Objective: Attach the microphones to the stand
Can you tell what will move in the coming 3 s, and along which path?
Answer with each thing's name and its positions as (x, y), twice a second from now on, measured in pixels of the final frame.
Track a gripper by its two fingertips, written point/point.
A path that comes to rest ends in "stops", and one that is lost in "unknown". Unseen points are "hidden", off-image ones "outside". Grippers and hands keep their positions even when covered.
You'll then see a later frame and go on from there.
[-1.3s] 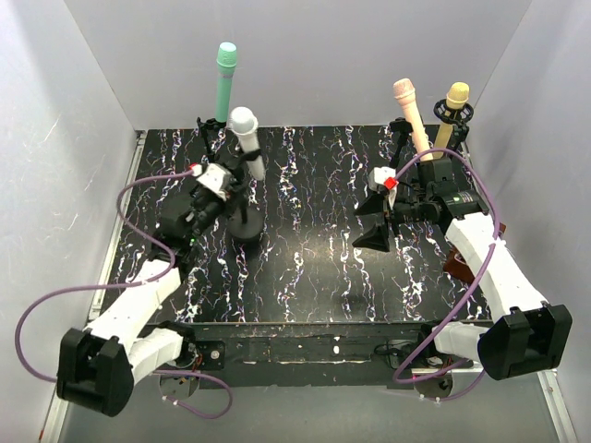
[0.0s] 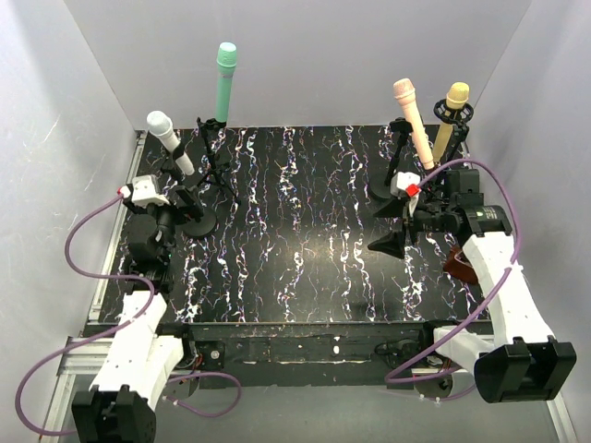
robot's left gripper: (163, 193)/(195, 187) (207, 190)/(234, 197) (230, 205)/(252, 219) (232, 218)/(254, 232) stops
robot's right gripper: (368, 245)/(373, 215) (395, 230)/(418, 205) (407, 219)/(435, 208) (410, 215)/(436, 214) (408, 221)/(434, 222) stops

